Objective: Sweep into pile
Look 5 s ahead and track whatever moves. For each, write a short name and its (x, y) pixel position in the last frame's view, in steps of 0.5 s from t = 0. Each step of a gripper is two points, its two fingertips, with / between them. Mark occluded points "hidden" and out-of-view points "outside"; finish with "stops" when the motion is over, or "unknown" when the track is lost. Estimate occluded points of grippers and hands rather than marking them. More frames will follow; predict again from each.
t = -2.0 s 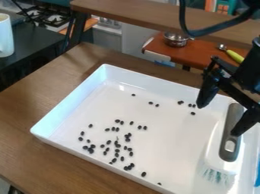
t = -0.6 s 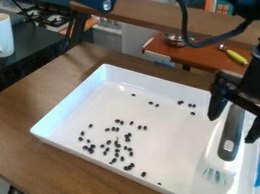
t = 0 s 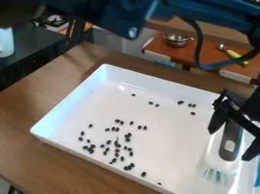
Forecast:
white scrub brush with gray handle: (225, 145) (228, 145) (227, 146) (208, 139) (178, 128) (141, 125) (124, 125) (113, 125) (123, 127) (163, 130) (179, 143)
black beans: (126, 138) (126, 138) (126, 138) (125, 137) (124, 136) (122, 138) (118, 138) (113, 137) (110, 136) stops
black robot gripper: (210, 133)/(244, 160) (212, 135)/(237, 155) (208, 134)/(228, 153) (189, 128)/(209, 145) (159, 118)/(177, 133) (121, 110)/(135, 126) (103, 107)/(117, 124) (90, 106)/(104, 123) (98, 106)/(114, 124) (136, 109)/(158, 127) (154, 130)/(182, 146)

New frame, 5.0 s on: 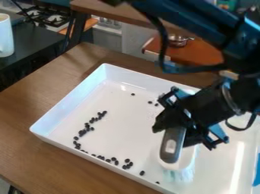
white scrub brush with gray handle: (179, 143) (160, 145) (137, 139) (132, 130) (127, 121) (133, 115) (187, 123) (218, 133) (225, 137) (223, 129) (194, 116)
black beans: (110, 136) (109, 136) (106, 135) (101, 134) (95, 132) (91, 131) stops
black robot gripper: (154, 130)/(182, 146) (136, 138)/(161, 154) (114, 131)/(137, 147) (108, 119)/(130, 135) (103, 107)/(124, 124) (110, 99)/(130, 117) (165, 107)/(191, 123) (198, 118)/(227, 133) (209, 121)/(237, 135) (211, 115)/(235, 127) (182, 103)/(205, 115)

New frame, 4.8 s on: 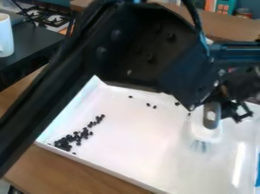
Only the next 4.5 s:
white scrub brush with gray handle: (208, 119) (174, 112) (147, 106) (130, 105) (113, 103) (119, 110) (160, 114) (206, 142) (226, 158) (238, 164)
black beans: (91, 131) (88, 130) (86, 129) (84, 129) (82, 128) stops
black robot gripper: (197, 106)/(219, 118) (160, 98)/(183, 110) (131, 93)/(154, 105) (113, 92)/(135, 103) (95, 90)/(117, 101) (101, 96)/(124, 107) (141, 99)/(168, 110) (188, 125)/(218, 140) (212, 138)/(243, 151) (227, 141)/(257, 153)

